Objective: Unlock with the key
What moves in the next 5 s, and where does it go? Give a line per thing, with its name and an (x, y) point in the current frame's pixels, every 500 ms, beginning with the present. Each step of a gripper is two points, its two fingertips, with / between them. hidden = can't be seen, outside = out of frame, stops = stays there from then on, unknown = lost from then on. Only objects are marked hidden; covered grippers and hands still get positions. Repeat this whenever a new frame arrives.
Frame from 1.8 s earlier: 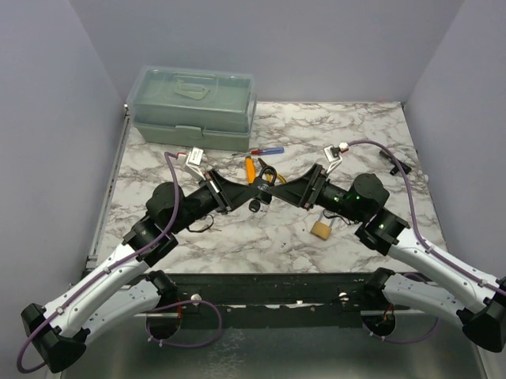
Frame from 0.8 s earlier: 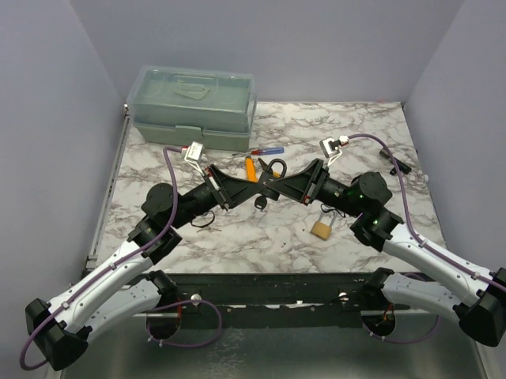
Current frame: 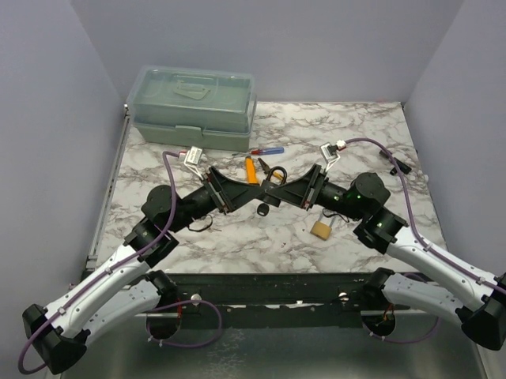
robot's left gripper: (257, 190)/(263, 187) (247, 196)/(254, 195) (256, 202)/(260, 202) (260, 203)/(263, 203) (261, 204)/(263, 204) (262, 204)/(263, 204) (261, 206)/(262, 206) (259, 206)/(261, 206) (248, 210)/(260, 212) (248, 211)/(255, 212) (256, 206)/(260, 208)

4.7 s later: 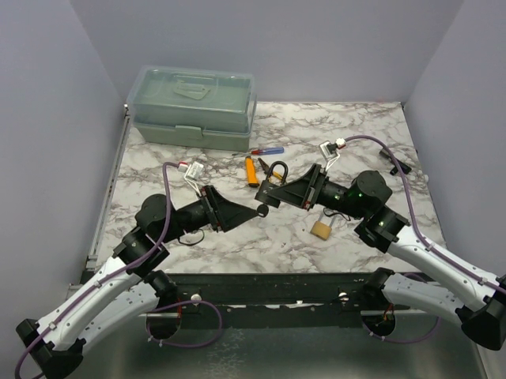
black padlock: (271, 187) (271, 190) (271, 192) (269, 192) (268, 198) (265, 204) (263, 209) (262, 212) (262, 214) stops
black-headed key: (263, 210) (263, 215) (262, 216) (261, 217) (259, 221) (255, 226) (252, 229) (250, 232) (249, 234) stops
robot's left gripper: (251, 209)/(257, 211) (260, 203)/(264, 205) (265, 202)/(268, 203) (267, 202)/(268, 202) (264, 207)/(265, 208) (261, 213)/(264, 214) (257, 219)/(261, 219) (254, 220)/(258, 221) (255, 224)/(258, 225) stops
robot's right gripper: (269, 192)/(269, 192) (268, 196)/(269, 196) (268, 197)/(268, 197) (266, 197)/(266, 197) (266, 194)/(269, 193) (268, 176)/(276, 177) (263, 178)/(267, 179) (268, 181)/(282, 183) (284, 184)/(295, 184) (269, 200)/(277, 198) (262, 202)/(268, 198)

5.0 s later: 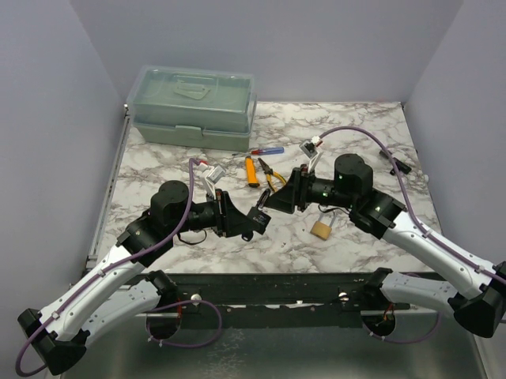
black padlock: (259, 215) (258, 214) (257, 214) (255, 215) (255, 218) (265, 224) (272, 232) (269, 231) (265, 225) (261, 216) (261, 212)
black-headed key: (247, 235) (247, 235) (247, 235) (246, 236) (246, 238) (256, 243) (262, 247) (259, 244) (254, 236) (251, 227) (250, 224)
robot's left gripper: (255, 223)/(258, 225) (255, 223)/(258, 225) (255, 222)/(258, 224) (254, 223)/(257, 224) (248, 221)/(260, 227) (232, 221)/(249, 228) (193, 202)/(219, 208) stops
robot's right gripper: (263, 202)/(269, 198) (258, 194)/(262, 191) (257, 193)/(258, 192) (257, 194)/(258, 194) (259, 199)/(259, 199) (272, 205)/(272, 205) (283, 220)/(283, 220) (280, 219)/(280, 219) (273, 210)/(273, 210) (272, 202)/(272, 202) (267, 196)/(268, 197)

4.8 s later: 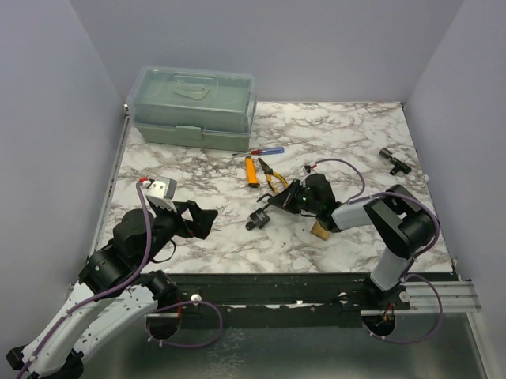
robot's left gripper: (189, 203)/(216, 211) (190, 204)/(216, 211) (190, 204)/(217, 211) (197, 205)/(224, 212) (205, 210)/(231, 210) (197, 223)/(218, 217) (199, 225)/(213, 219) (204, 228)/(214, 223) (210, 224)/(211, 223) (215, 226)/(215, 226) (223, 222)/(223, 222)
robot's right gripper: (270, 200)/(270, 200) (265, 193)/(271, 197) (265, 178)/(279, 184) (282, 181)/(302, 189) (308, 203)/(330, 218) (312, 210)/(334, 226) (312, 212)/(333, 228) (312, 212)/(333, 228) (313, 213)/(334, 229) (307, 213)/(327, 227) (287, 214)/(303, 222)

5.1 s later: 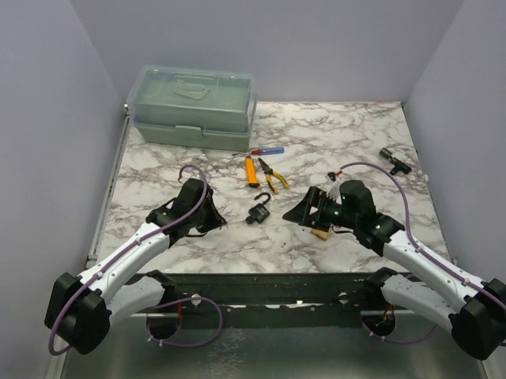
small silver keys on a ring: (225, 225) (235, 226) (240, 225) (246, 224) (245, 224) (245, 224) (244, 224) (257, 237) (270, 250) (269, 258) (256, 257)
robot's left gripper: (225, 222)/(225, 222) (239, 219)/(239, 219) (244, 219)/(244, 219) (245, 219)/(245, 219) (245, 219)/(245, 219) (245, 219)/(245, 219) (242, 221)/(245, 219) (233, 219)/(243, 217) (242, 226)/(249, 226) (248, 232)/(254, 232) (253, 239)/(256, 241)
robot's right gripper: (284, 216)/(299, 222) (264, 233)/(274, 221) (252, 237)/(259, 219) (247, 232)/(251, 219) (245, 230)/(248, 222) (244, 226)/(244, 225) (244, 226)/(244, 226) (258, 239)/(258, 239) (274, 259)/(274, 259) (273, 270)/(273, 270) (258, 264)/(258, 264)

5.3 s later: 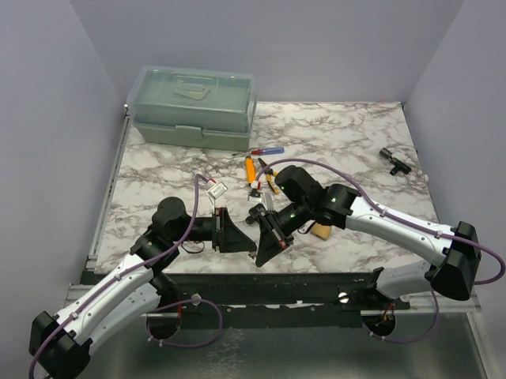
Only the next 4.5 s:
small silver keys on a ring: (253, 255) (253, 255) (253, 256) (254, 245) (250, 229) (247, 228) (247, 226) (250, 228) (254, 247) (253, 252)
robot's left gripper: (256, 245)/(257, 247) (257, 250)/(258, 251) (257, 250)/(257, 250) (256, 235)/(256, 235) (249, 220)/(249, 220) (247, 219)/(247, 219) (247, 218)/(247, 218) (237, 223)/(241, 224) (248, 230)/(249, 233) (253, 238)/(252, 242)
robot's right gripper: (257, 264)/(257, 264) (258, 264)/(258, 264) (258, 264)/(260, 264) (263, 251)/(267, 248) (256, 231)/(262, 231) (250, 226)/(252, 226) (251, 224)/(251, 224) (258, 226)/(258, 226) (262, 247)/(262, 247) (260, 249)/(260, 249)

